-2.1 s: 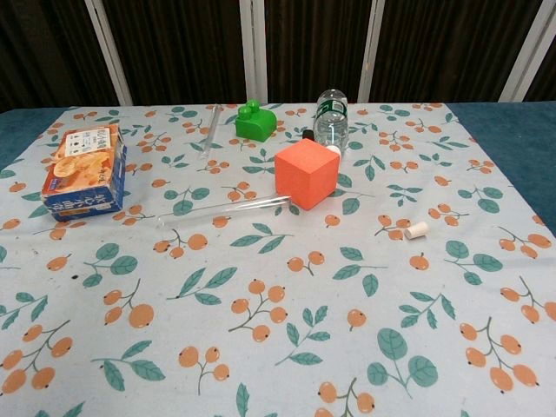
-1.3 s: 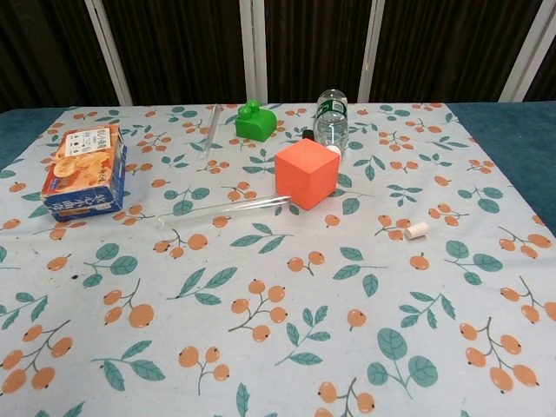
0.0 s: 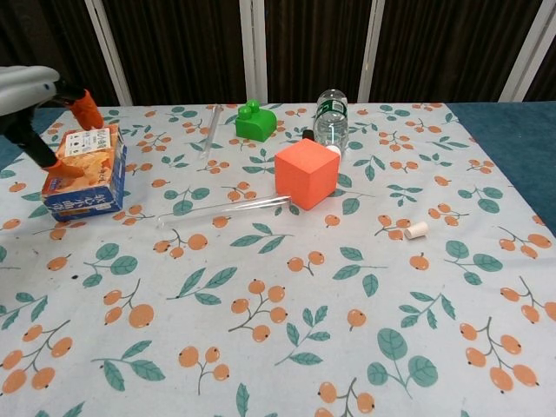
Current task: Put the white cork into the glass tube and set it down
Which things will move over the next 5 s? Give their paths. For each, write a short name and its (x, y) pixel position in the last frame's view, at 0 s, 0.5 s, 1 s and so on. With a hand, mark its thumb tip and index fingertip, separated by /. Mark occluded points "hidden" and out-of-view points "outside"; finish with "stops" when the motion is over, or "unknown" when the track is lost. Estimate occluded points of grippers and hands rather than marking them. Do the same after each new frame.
clear glass test tube: (224, 210) (224, 210) (224, 210) (224, 210) (224, 210) (225, 210) (227, 203) (213, 187) (200, 163) (183, 132) (172, 102)
left robot hand: (83, 173)/(100, 126) (158, 195)/(168, 158) (190, 209)/(196, 178) (210, 219)/(214, 191) (216, 224)/(219, 203) (216, 221)/(218, 206) (217, 212)/(219, 198) (200, 196)/(204, 183) (184, 175)/(190, 161) (164, 149)/(170, 133) (153, 121)/(158, 105)

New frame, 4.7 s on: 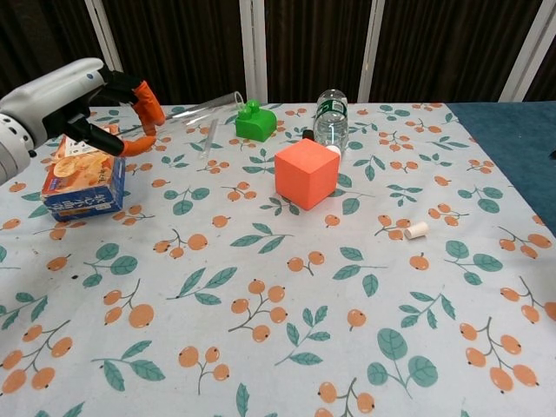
clear glass test tube: (174, 119) (171, 90) (168, 77) (168, 75) (166, 73) (161, 73) (167, 74) (193, 88) (233, 97) (243, 105) (244, 99)
white cork: (416, 230) (416, 230) (416, 230) (416, 230) (415, 230) (413, 229) (417, 218) (427, 179) (408, 109) (391, 84) (359, 64)
left robot hand: (155, 138)/(160, 123) (151, 109)/(156, 94) (146, 97)/(151, 81) (146, 95)/(152, 78) (144, 91)/(149, 76) (140, 90)/(145, 75) (145, 92)/(150, 76) (168, 106)/(174, 90) (214, 117)/(217, 101) (227, 124)/(229, 109) (230, 118)/(232, 103)
right robot hand: outside (459, 231)/(438, 195) (432, 234)/(417, 206) (430, 242)/(418, 218) (424, 240)/(413, 217) (417, 238)/(411, 220) (420, 228)/(415, 211) (429, 189)/(426, 171) (410, 120)/(406, 100) (392, 96)/(387, 76) (362, 76)/(356, 55)

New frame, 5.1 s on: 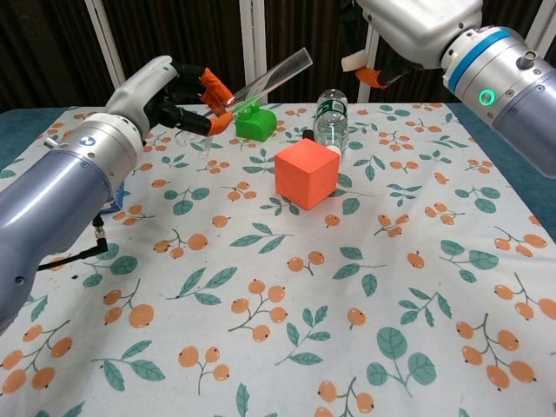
clear glass test tube: (244, 97) (235, 105) (233, 121) (238, 121) (245, 121) (253, 125) (259, 128) (263, 128) (267, 128) (272, 128) (276, 125)
white cork: (354, 61) (352, 70) (348, 71) (342, 74) (338, 76) (336, 82) (335, 86) (336, 89) (339, 92) (342, 92) (348, 89)
left robot hand: (230, 116)/(232, 102) (223, 121)/(222, 108) (222, 135)/(221, 123) (228, 136)/(227, 124) (236, 136)/(233, 124) (243, 138)/(240, 127) (251, 141)/(247, 130) (255, 141)/(252, 130) (258, 140)/(255, 129) (263, 140)/(260, 129) (270, 137)/(267, 126)
right robot hand: (357, 73)/(351, 52) (355, 80)/(348, 61) (351, 82)/(343, 62) (345, 85)/(338, 65) (341, 87)/(333, 68) (341, 93)/(332, 73) (338, 97)/(330, 76) (340, 99)/(331, 79) (343, 103)/(334, 82) (347, 102)/(337, 83) (346, 102)/(332, 77)

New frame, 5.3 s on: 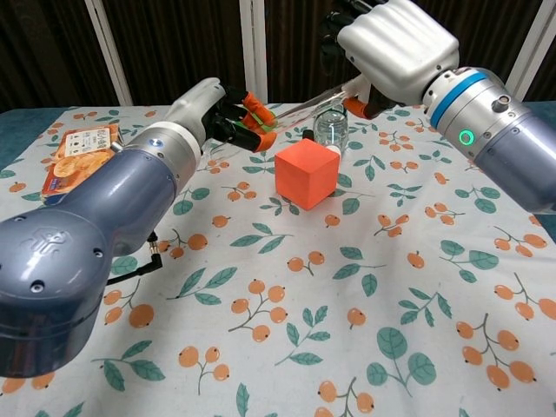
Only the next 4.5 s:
clear glass test tube: (278, 122) (280, 122) (271, 144) (263, 181) (257, 219) (242, 229) (231, 243) stops
white cork: (354, 87) (357, 90) (353, 138) (342, 182) (331, 227) (312, 238) (303, 240) stops
left robot hand: (275, 135)/(273, 123) (275, 132)/(273, 121) (265, 152)/(264, 137) (252, 188)/(254, 172) (245, 224)/(249, 210) (228, 234)/(231, 217) (216, 241)/(220, 205) (186, 198)/(189, 119) (94, 175)/(109, 78) outside
right robot hand: (345, 102)/(328, 72) (358, 100)/(325, 47) (377, 89)/(350, 34) (389, 83)/(359, 31) (394, 84)/(365, 32) (392, 88)/(364, 35) (396, 88)/(370, 29) (440, 110)/(420, 20) (530, 169)/(517, 60) outside

